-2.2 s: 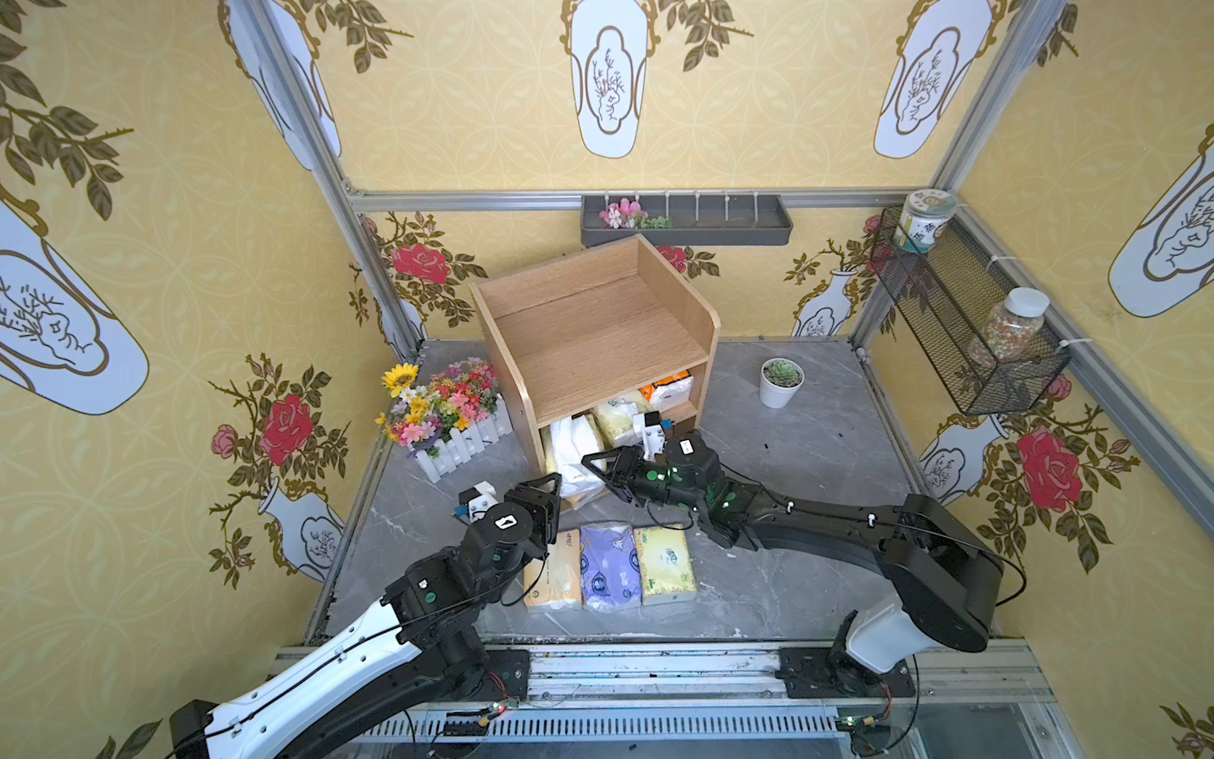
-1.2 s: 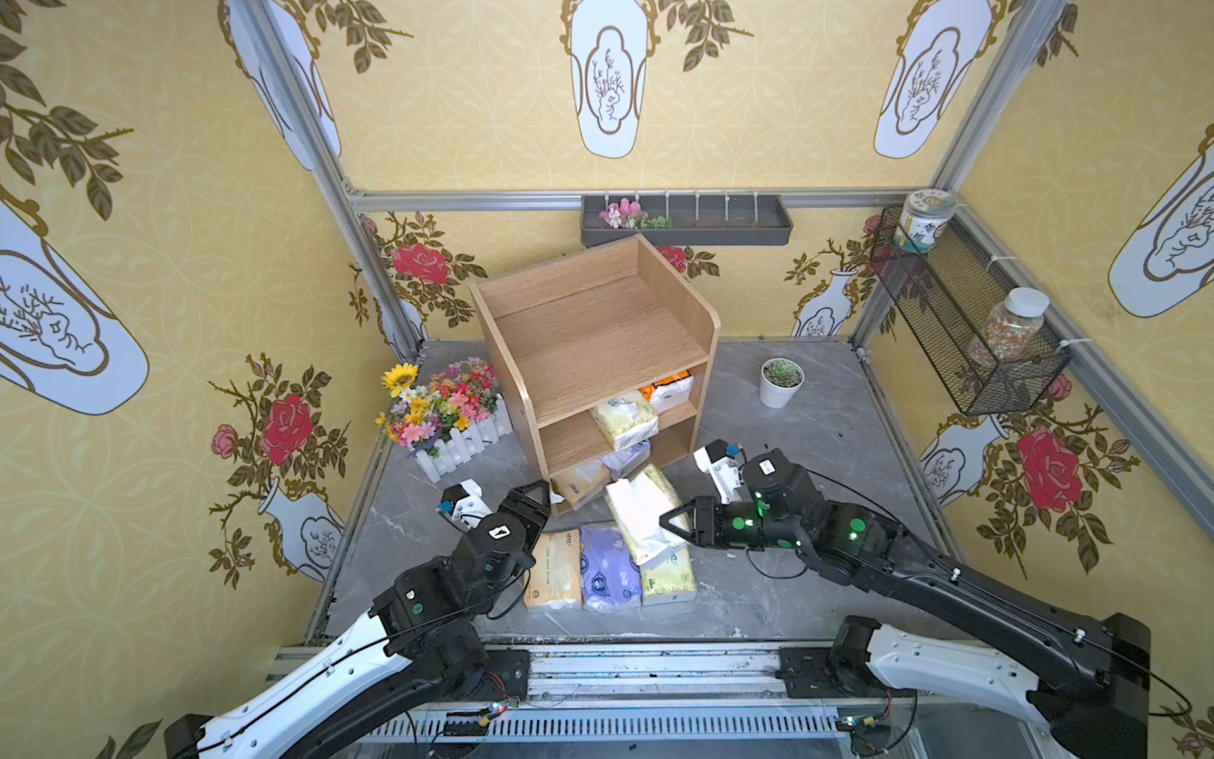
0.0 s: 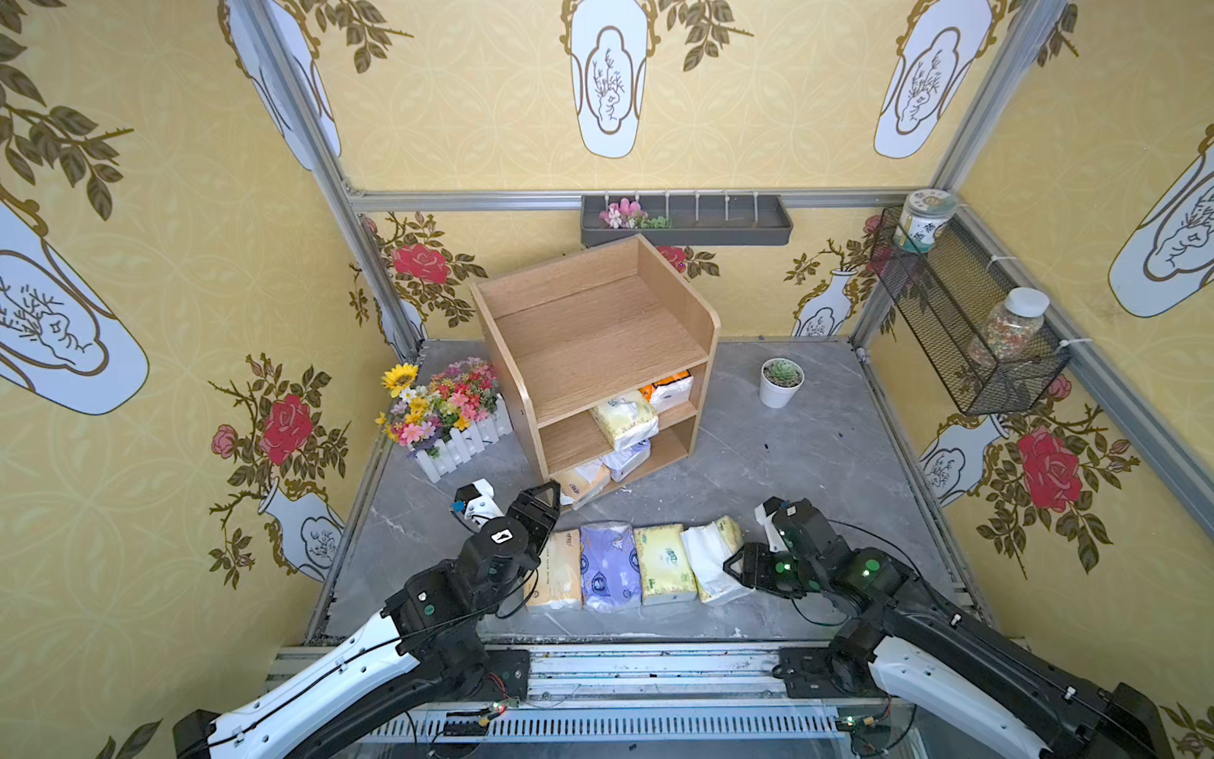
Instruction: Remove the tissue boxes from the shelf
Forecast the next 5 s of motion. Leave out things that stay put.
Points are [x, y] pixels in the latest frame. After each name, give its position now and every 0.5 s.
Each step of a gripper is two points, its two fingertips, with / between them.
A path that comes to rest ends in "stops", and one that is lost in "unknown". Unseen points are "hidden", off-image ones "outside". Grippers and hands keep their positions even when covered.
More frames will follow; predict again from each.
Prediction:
peach tissue pack: [554, 569] [554, 569] [552, 568] [540, 568] [515, 569] [484, 569] [470, 567] stops
purple tissue pack: [611, 565] [611, 565] [608, 565] [596, 566] [571, 568] [543, 569] [529, 567] stops
yellow tissue pack: [666, 564] [666, 564] [662, 565] [650, 567] [625, 569] [596, 569] [580, 569] stops
yellow pack with protruding white tissue: [717, 560] [727, 558] [720, 559] [703, 562] [678, 566] [649, 568] [635, 569] stops
robot's left gripper: [548, 506]/[558, 484] [553, 504]/[563, 483] [559, 503]/[569, 482] [559, 503]/[569, 482] [559, 504]/[568, 483] [561, 505]/[571, 484] [564, 504]/[574, 484] [597, 482]/[615, 462] [598, 464]/[616, 445] stops
robot's right gripper: [724, 567]/[745, 574] [729, 556]/[765, 566] [724, 554]/[747, 560] [698, 565]/[720, 568] [679, 568]/[702, 570] [646, 573]/[667, 573] [645, 561]/[671, 563] [697, 522]/[730, 529] [664, 441]/[683, 446] [653, 422]/[671, 429] [642, 416]/[657, 423]

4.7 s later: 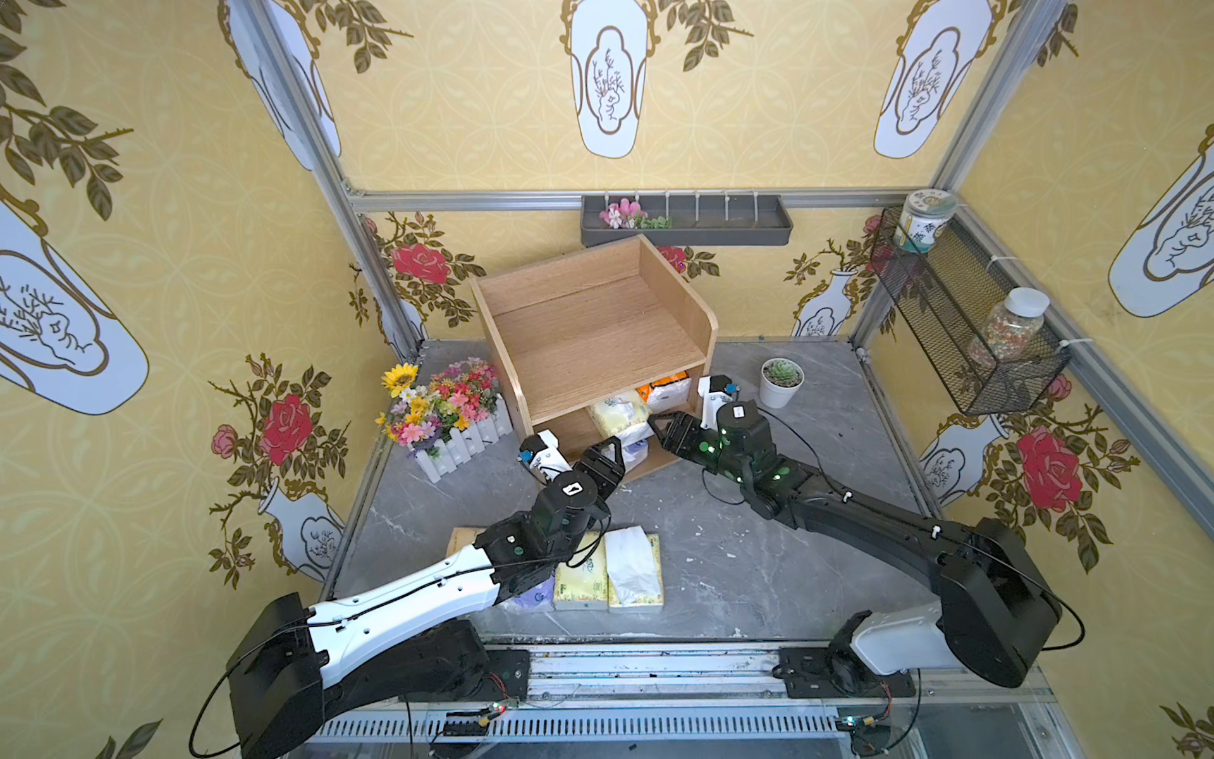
pale yellow floral tissue pack: [615, 412] [615, 412] [620, 415] [643, 433] [661, 458] [662, 462] [664, 455] [668, 461] [677, 507] [702, 562] [708, 577]
robot's left gripper: [601, 458]/[616, 438] [602, 458]/[615, 439] [602, 461]/[616, 434] [619, 468]/[629, 432] [636, 465]/[639, 432] [640, 478]/[637, 437] [649, 459]/[644, 434] [651, 454]/[651, 444] [657, 497]/[662, 487] [691, 542]/[702, 536] [683, 558]/[710, 543]
robot's right gripper: [648, 419]/[665, 426] [642, 416]/[653, 421] [650, 418]/[651, 418] [677, 436]/[678, 436] [685, 458]/[686, 459] [682, 458]/[683, 459] [689, 452]/[690, 453] [692, 456]/[700, 463] [714, 459]/[751, 472] [716, 493]/[756, 502] [720, 522]/[758, 538]

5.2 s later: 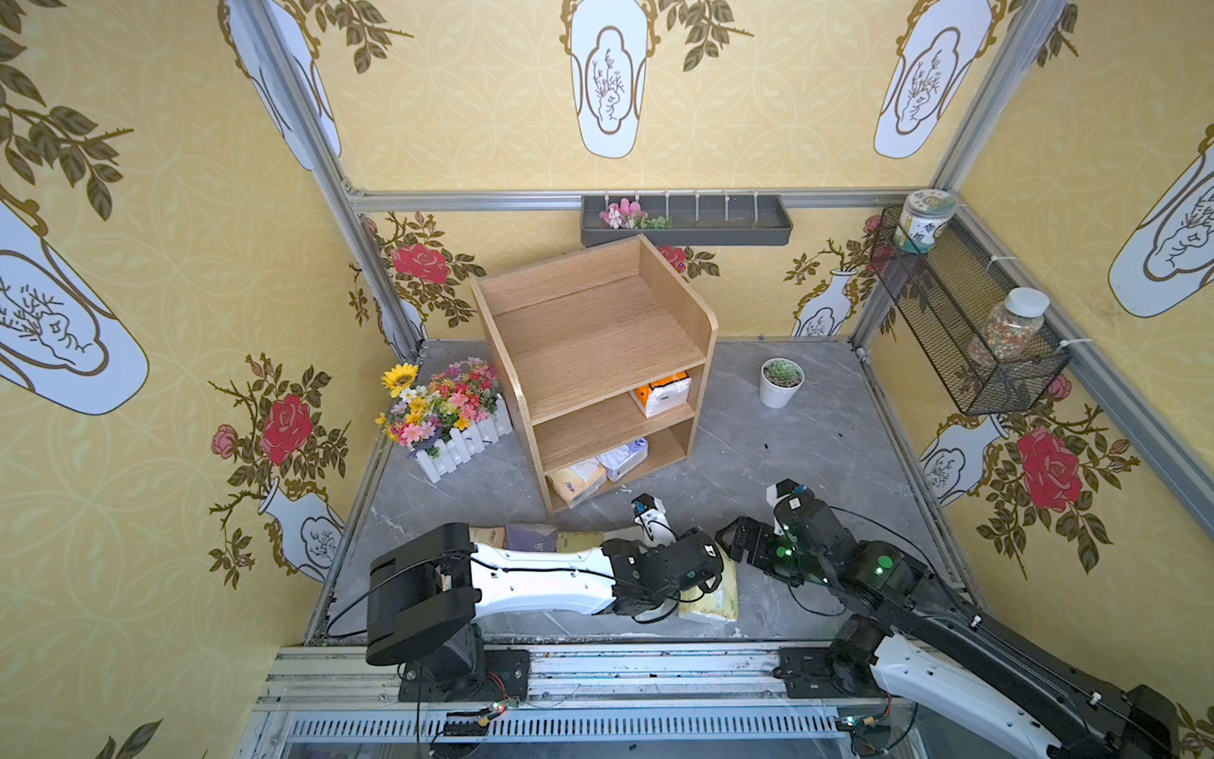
pale yellow floral tissue pack: [708, 579] [703, 579] [694, 572] [680, 572] stops
robot's left gripper: [680, 557]/[708, 543] [637, 540]/[661, 521] [622, 538]/[643, 517] [619, 539]/[638, 518] [620, 540]/[636, 518] [623, 516]/[638, 497] [613, 500]/[628, 483] stops
robot's right gripper: [717, 537]/[754, 554] [711, 575]/[741, 589] [702, 572]/[719, 581] [683, 574]/[701, 577] [692, 500]/[719, 504] [673, 428]/[693, 438] [667, 392]/[687, 415] [672, 384]/[685, 409] [670, 378]/[679, 405] stops

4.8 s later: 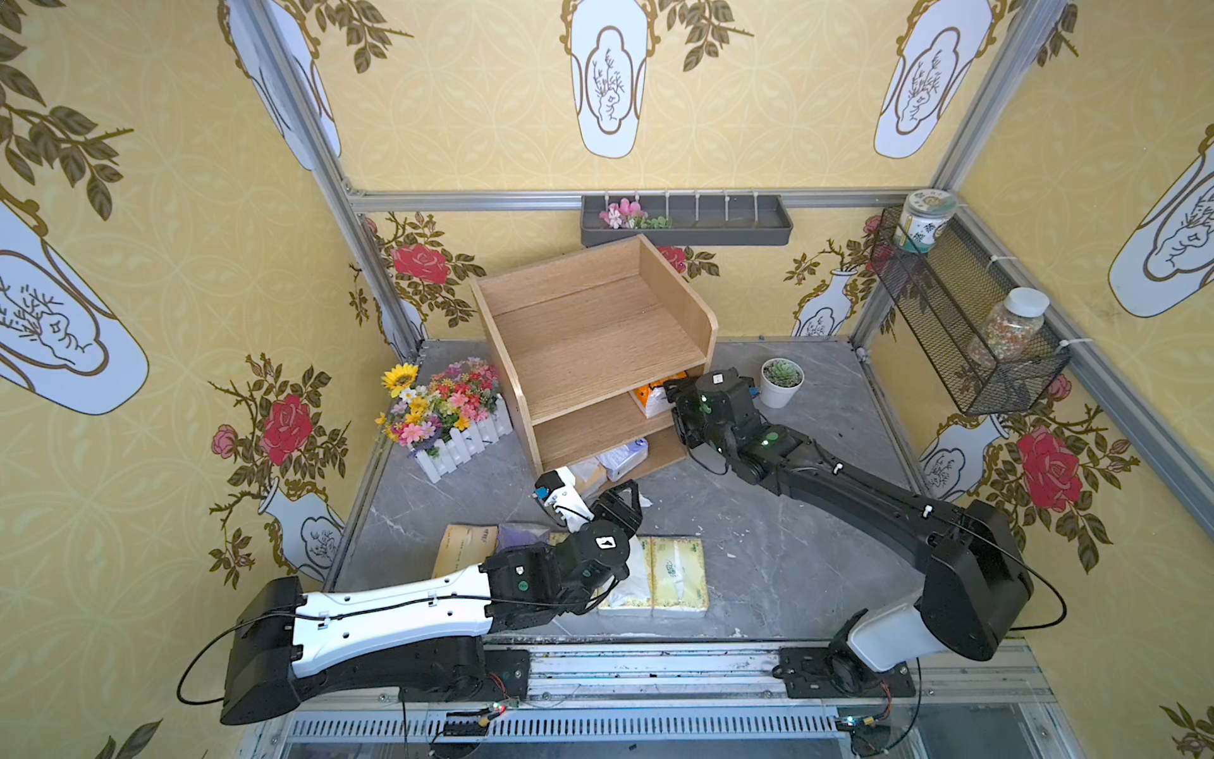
orange tissue pack: [656, 387] [656, 387] [656, 387] [656, 392] [660, 406] [666, 417] [664, 419] [667, 419] [669, 419] [692, 444] [746, 507]
robot's left gripper: [621, 498]/[635, 483] [620, 498]/[634, 483] [619, 498]/[632, 483] [619, 497]/[632, 482] [617, 492]/[631, 471] [628, 476]/[644, 447] [652, 461]/[662, 425] [667, 448]/[671, 416] [670, 438]/[673, 422] [685, 444]/[690, 431] [741, 518]/[753, 507]
robot's right gripper: [667, 382]/[674, 407] [668, 380]/[675, 405] [666, 387]/[670, 402] [669, 394]/[669, 395] [682, 419]/[682, 421] [695, 435]/[696, 437] [696, 440]/[696, 441] [697, 442]/[697, 444] [699, 440]/[702, 451] [736, 437]/[763, 463] [781, 439]/[818, 460]

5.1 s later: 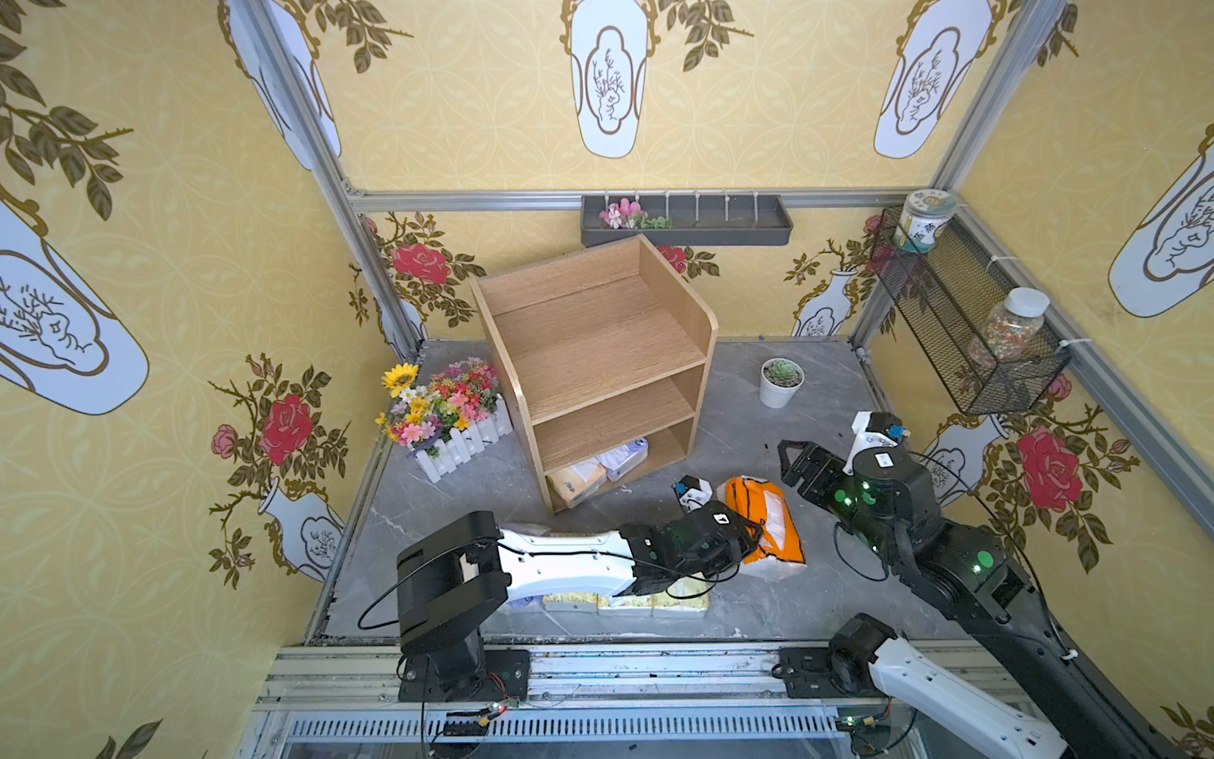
peach tissue pack: [461, 564] [461, 564] [461, 564] [461, 564] [461, 564] [460, 564] [455, 564] [425, 564] [409, 564] stops
purple tissue pack: [518, 565] [518, 565] [518, 565] [518, 565] [518, 565] [517, 565] [512, 565] [482, 564] [466, 564] stops
yellow tissue pack: [571, 571] [571, 571] [571, 571] [571, 571] [571, 571] [570, 571] [565, 571] [534, 568] [517, 567] stops
yellow pack with protruding white tissue: [624, 571] [624, 571] [624, 571] [624, 571] [624, 571] [623, 571] [616, 571] [585, 568] [567, 567] stops
pale yellow floral tissue pack: [677, 573] [677, 573] [677, 573] [677, 573] [677, 573] [676, 573] [668, 571] [638, 568] [620, 565] stops
orange tissue pack: [761, 524] [770, 571] [758, 573] [736, 577] [738, 579] [735, 578] [724, 576] [693, 571] [678, 569] stops
robot's left gripper: [748, 540]/[762, 530] [754, 587]/[769, 576] [736, 597]/[764, 575] [706, 578]/[737, 553] [666, 548]/[684, 528] [640, 545]/[655, 525] [646, 540]/[660, 521] [631, 543]/[645, 520] [595, 548]/[613, 526] [559, 546]/[575, 525] [558, 534]/[574, 514]
robot's right gripper: [780, 445]/[818, 466] [780, 462]/[815, 488] [763, 471]/[799, 496] [754, 484]/[792, 510] [745, 522]/[788, 543] [736, 574]/[779, 588] [707, 574]/[746, 582] [677, 573]/[713, 577] [663, 563]/[706, 566] [669, 509]/[700, 518] [636, 484]/[655, 497]

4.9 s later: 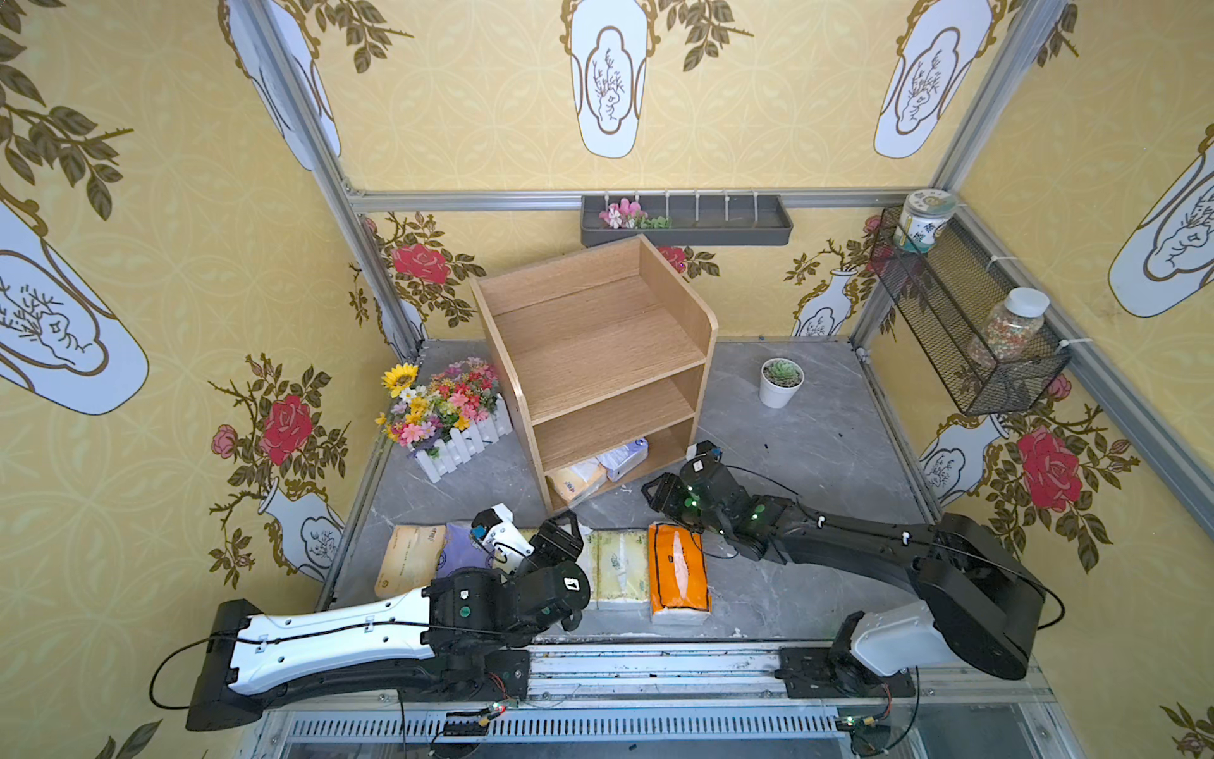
lavender pack with white tissue: [618, 452] [618, 452] [618, 452] [618, 452] [619, 452] [620, 452] [637, 457] [662, 457] [689, 464] [712, 469] [727, 474]
robot's left gripper: [558, 535]/[573, 514] [556, 536]/[573, 515] [557, 536]/[573, 515] [558, 536]/[572, 515] [558, 535]/[571, 516] [560, 536]/[573, 515] [575, 532]/[589, 504] [609, 526]/[622, 497] [640, 512]/[650, 482] [691, 506]/[697, 470] [721, 484]/[721, 462]
robot's right gripper: [643, 488]/[663, 501] [627, 476]/[639, 491] [622, 470]/[630, 484] [623, 454]/[629, 468] [618, 460]/[622, 469] [623, 463]/[623, 464] [647, 472]/[648, 474] [677, 472]/[677, 473] [709, 477]/[709, 478] [731, 482]/[732, 483] [743, 487]/[743, 488]

